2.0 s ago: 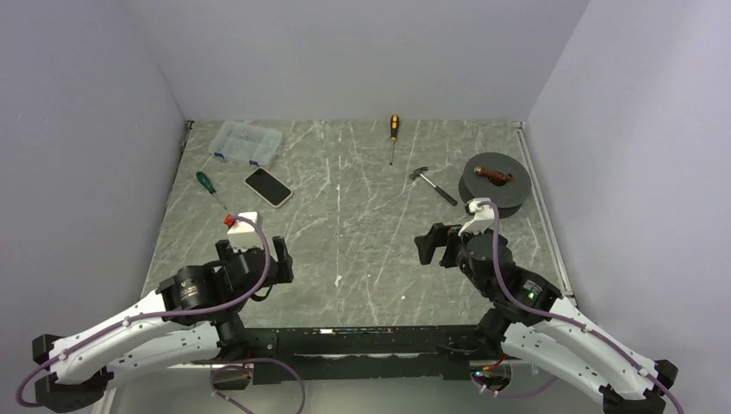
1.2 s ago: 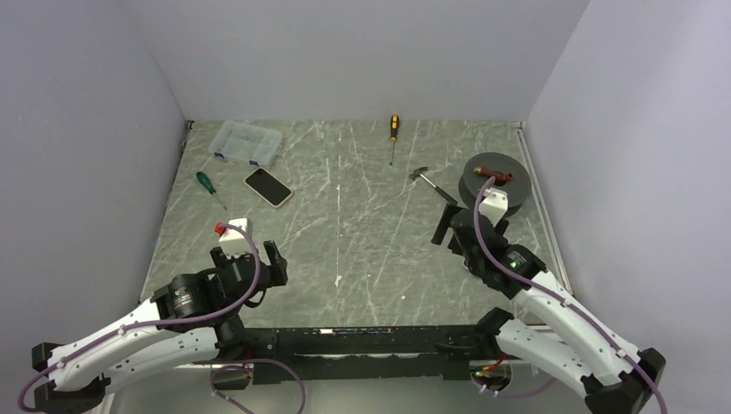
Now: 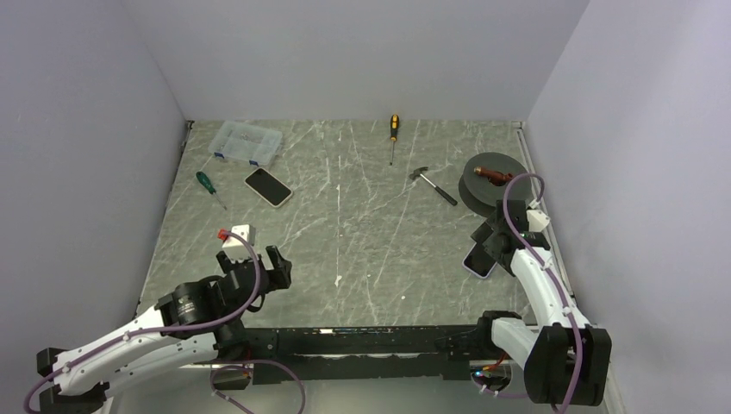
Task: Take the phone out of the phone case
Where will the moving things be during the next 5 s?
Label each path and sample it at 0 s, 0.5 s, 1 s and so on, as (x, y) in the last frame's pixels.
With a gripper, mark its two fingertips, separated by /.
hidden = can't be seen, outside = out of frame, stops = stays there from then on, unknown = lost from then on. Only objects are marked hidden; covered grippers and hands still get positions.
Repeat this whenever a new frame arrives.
phone in lavender case: (485, 253) (485, 253) (485, 253) (480, 253) (447, 256) (414, 259) (404, 260) stops
robot's left gripper: (257, 265)/(289, 262) (262, 267)/(294, 266) (265, 267)/(297, 266) (268, 269)/(299, 268) (268, 273)/(298, 271) (272, 283)/(301, 280) (274, 285)/(302, 281) (268, 278)/(297, 274) (261, 273)/(291, 268) (267, 276)/(300, 274) (274, 276)/(306, 274)
robot's right gripper: (482, 241)/(507, 264) (476, 248)/(501, 270) (472, 249)/(498, 270) (471, 251)/(491, 266) (427, 244)/(453, 251) (393, 266)/(419, 264) (387, 265)/(420, 262) (399, 260)/(432, 262) (403, 260)/(435, 261) (391, 269)/(423, 266) (392, 268)/(424, 265)

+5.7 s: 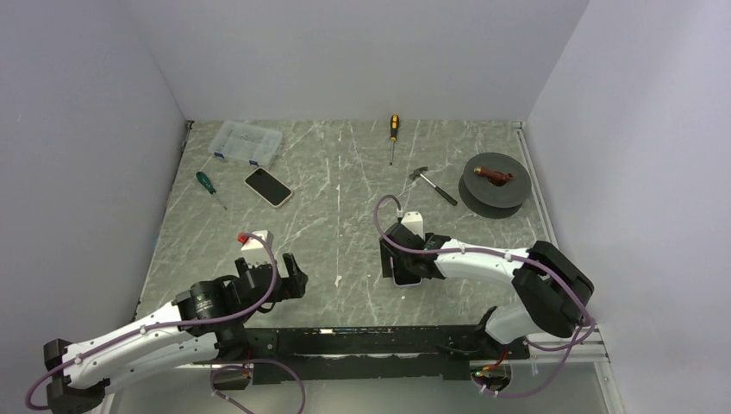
phone in lavender case: (404, 260) (404, 260) (404, 260) (403, 260) (408, 261) (408, 268) (406, 274) stops
robot's left gripper: (274, 279)/(305, 276) (274, 279)/(305, 276) (274, 279)/(305, 276) (274, 278)/(305, 276) (274, 271)/(305, 268) (279, 265)/(309, 262) (283, 269)/(313, 268) (283, 269)/(313, 269) (284, 270)/(313, 270) (285, 266)/(314, 265) (289, 269)/(319, 268)
robot's right gripper: (389, 268)/(421, 265) (388, 266)/(419, 261) (388, 266)/(418, 260) (390, 266)/(416, 261) (398, 270)/(424, 264) (395, 275)/(421, 266) (392, 282)/(420, 271) (389, 278)/(420, 268) (394, 275)/(413, 270) (393, 264)/(395, 263) (391, 279)/(424, 269)

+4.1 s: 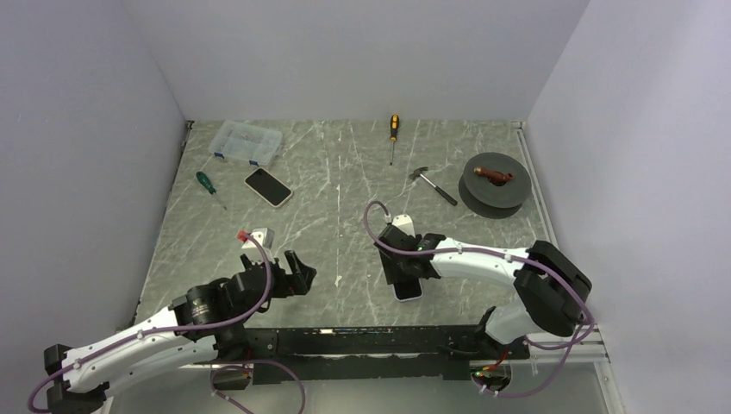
phone in lavender case: (404, 274) (404, 274) (404, 273) (404, 273) (404, 273) (402, 273) (403, 273) (398, 270) (389, 267) stops
robot's left gripper: (284, 270)/(314, 269) (286, 265)/(315, 264) (290, 270)/(319, 269) (290, 272)/(319, 271) (290, 272)/(319, 271) (289, 273)/(318, 271) (287, 272)/(316, 270) (291, 264)/(319, 263) (320, 243)/(347, 251) (349, 243)/(372, 252) (362, 240)/(381, 247)
robot's right gripper: (393, 275)/(414, 269) (384, 268)/(408, 260) (393, 280)/(425, 272) (390, 281)/(423, 274) (387, 278)/(419, 272) (387, 276)/(414, 271) (388, 276)/(413, 271) (387, 271)/(413, 265) (376, 277)/(399, 263) stops

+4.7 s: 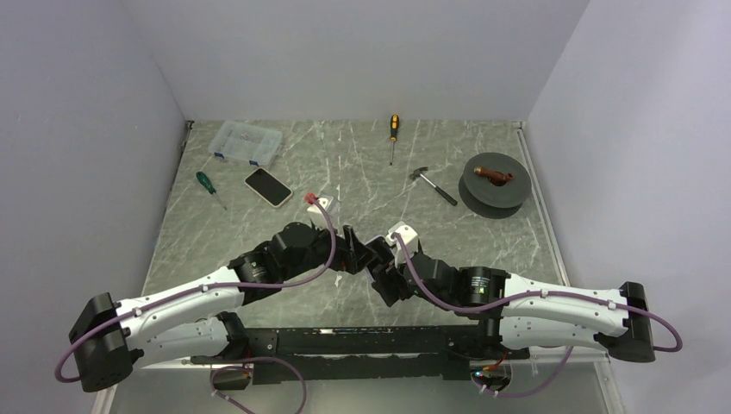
phone in lavender case: (388, 266) (388, 265) (388, 264) (387, 264) (387, 263) (354, 251) (310, 244) (302, 244) (306, 243) stops
robot's left gripper: (353, 245)/(375, 253) (365, 241)/(382, 248) (371, 245)/(382, 249) (372, 246)/(379, 249) (377, 247)/(379, 247) (353, 240)/(356, 241) (290, 228)/(291, 228) stops
robot's right gripper: (374, 282)/(396, 263) (373, 280)/(395, 262) (372, 280)/(394, 262) (372, 280)/(394, 262) (372, 279)/(394, 261) (368, 277)/(397, 257) (348, 269)/(368, 253) (331, 252)/(346, 245) (320, 256)/(326, 252) stops

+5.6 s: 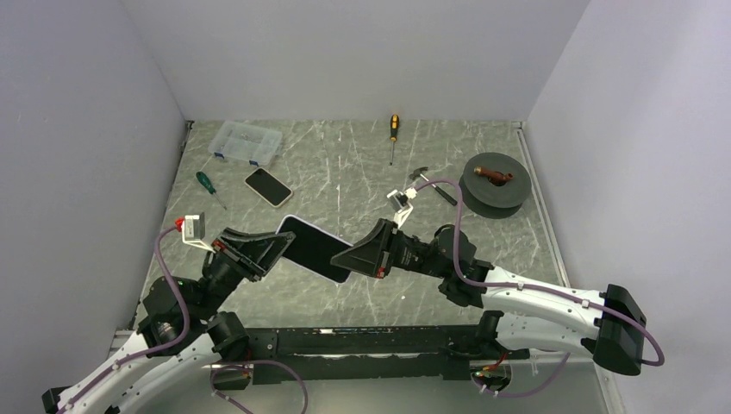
phone in lavender case: (314, 249) (316, 249) (314, 235) (314, 228) stops
robot's left gripper: (293, 230)/(294, 232) (295, 231)/(295, 232) (284, 215)/(284, 215) (290, 211)/(290, 210) (292, 210)/(292, 209) (290, 210)/(290, 209) (290, 209)/(289, 208) (295, 209)/(295, 207) stops

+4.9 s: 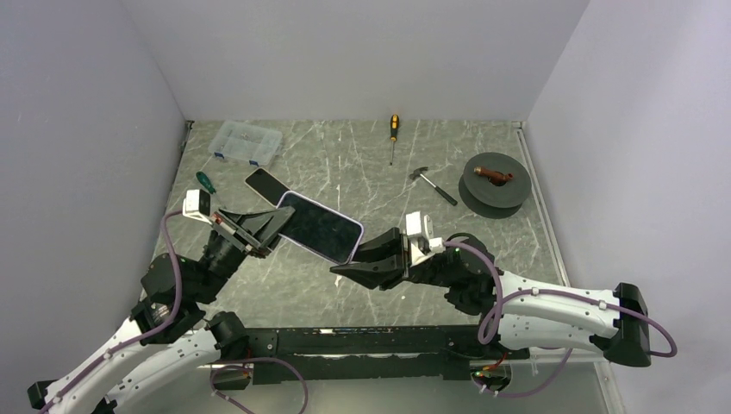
phone in lavender case: (319, 228) (317, 230) (311, 236) (305, 242) (298, 247) (297, 246) (297, 247) (296, 250) (294, 246) stops
robot's left gripper: (298, 210)/(297, 209) (295, 213)/(294, 212) (286, 221)/(285, 220) (273, 230)/(272, 229) (274, 230)/(274, 230) (272, 229)/(272, 229) (273, 230)/(272, 230) (271, 230)/(270, 230) (268, 228)/(267, 228) stops
robot's right gripper: (331, 265)/(332, 255) (331, 268)/(332, 258) (331, 287)/(331, 260) (359, 255)/(371, 228) (341, 244)/(352, 233) (333, 238)/(337, 234) (326, 243)/(328, 240) (325, 244)/(325, 243) (325, 242)/(324, 240) stops

